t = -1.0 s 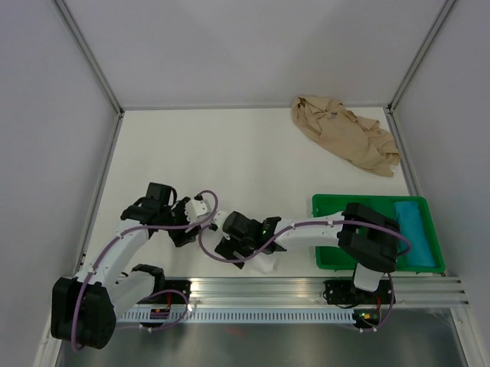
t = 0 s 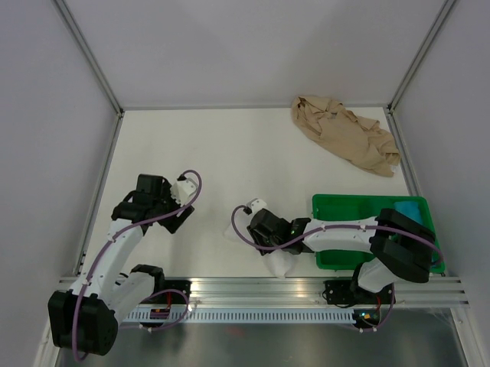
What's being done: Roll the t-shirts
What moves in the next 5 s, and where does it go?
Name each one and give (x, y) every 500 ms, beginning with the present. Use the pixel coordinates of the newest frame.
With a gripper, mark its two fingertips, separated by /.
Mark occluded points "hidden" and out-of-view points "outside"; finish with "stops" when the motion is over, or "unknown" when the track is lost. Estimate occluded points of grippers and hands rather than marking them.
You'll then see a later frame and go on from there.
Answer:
rolled white t-shirt: (260, 245) (278, 240) (292, 226) (327, 201) (337, 214) (342, 228) (331, 227) stops
robot's left gripper: (168, 207)/(182, 222) (169, 206)/(183, 221) (169, 204)/(184, 219) (177, 180)/(192, 195) (184, 178)/(198, 193) (187, 177)/(200, 193) (186, 177)/(200, 193) (186, 177)/(200, 193) (188, 179)/(200, 193) (255, 172)/(262, 186) (284, 208)/(289, 217)
robot's right gripper: (257, 246)/(263, 242) (274, 237)/(280, 234) (284, 217)/(291, 215) (328, 192)/(336, 191) (343, 209)/(351, 208) (342, 229)/(350, 228) (327, 227)/(334, 226) (319, 222)/(340, 224) (351, 202)/(351, 202) (349, 206)/(349, 206) (336, 205)/(336, 205)

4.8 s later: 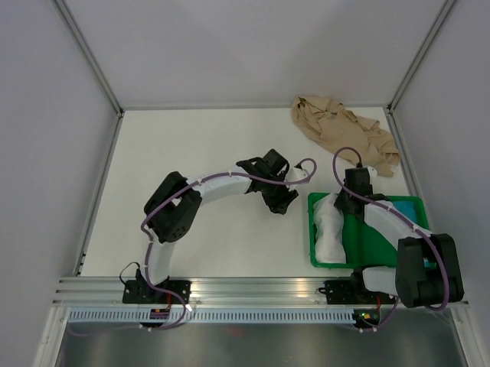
robot's left gripper: (280, 203)/(285, 212) (296, 204)/(300, 212) (302, 208)/(306, 217) (300, 210)/(305, 219) (300, 212)/(305, 220) (300, 211)/(305, 220) (300, 211)/(306, 220) (301, 212)/(306, 220) (300, 211)/(306, 221) (301, 208)/(307, 219) (276, 182)/(286, 198)
robot's right gripper: (340, 204)/(340, 204) (331, 203)/(331, 203) (334, 201)/(334, 201) (345, 208)/(345, 208) (333, 221)/(333, 221) (340, 225)/(340, 225) (331, 245)/(331, 245) (342, 222)/(342, 222) (339, 202)/(339, 202) (333, 200)/(333, 200) (353, 158)/(377, 170)

